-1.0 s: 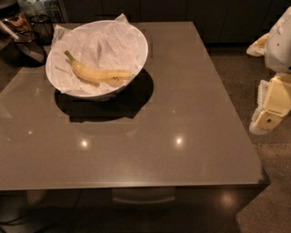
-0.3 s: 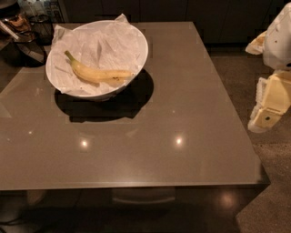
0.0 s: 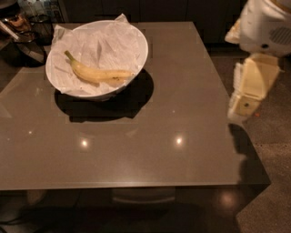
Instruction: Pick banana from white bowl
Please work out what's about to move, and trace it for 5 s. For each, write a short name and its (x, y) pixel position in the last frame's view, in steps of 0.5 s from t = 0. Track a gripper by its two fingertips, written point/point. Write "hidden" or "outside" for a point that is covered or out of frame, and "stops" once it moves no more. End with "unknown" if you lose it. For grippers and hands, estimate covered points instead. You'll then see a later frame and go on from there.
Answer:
robot gripper: (235, 120)/(227, 39) (188, 93)/(184, 16) (167, 82)/(167, 6) (138, 69)/(143, 2) (122, 63)/(130, 0) (98, 60)/(110, 8) (85, 60)/(98, 20) (89, 64)/(105, 34) (94, 68)/(109, 45) (95, 75)/(109, 54) (96, 79)/(109, 61)

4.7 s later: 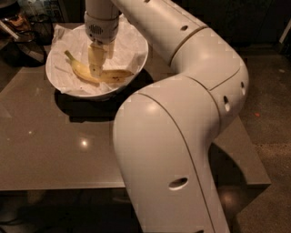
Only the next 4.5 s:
yellow banana: (97, 74) (97, 74) (97, 74) (97, 74) (96, 74) (94, 72) (90, 63) (87, 56) (85, 58) (83, 67)
robot gripper: (95, 77)/(109, 57) (96, 80)/(108, 63) (97, 83)/(108, 68) (98, 85)/(107, 72) (99, 84)/(106, 71) (98, 81)/(104, 69) (95, 74)/(101, 61) (93, 70)/(98, 55) (91, 72)/(97, 57) (90, 81)/(96, 65)

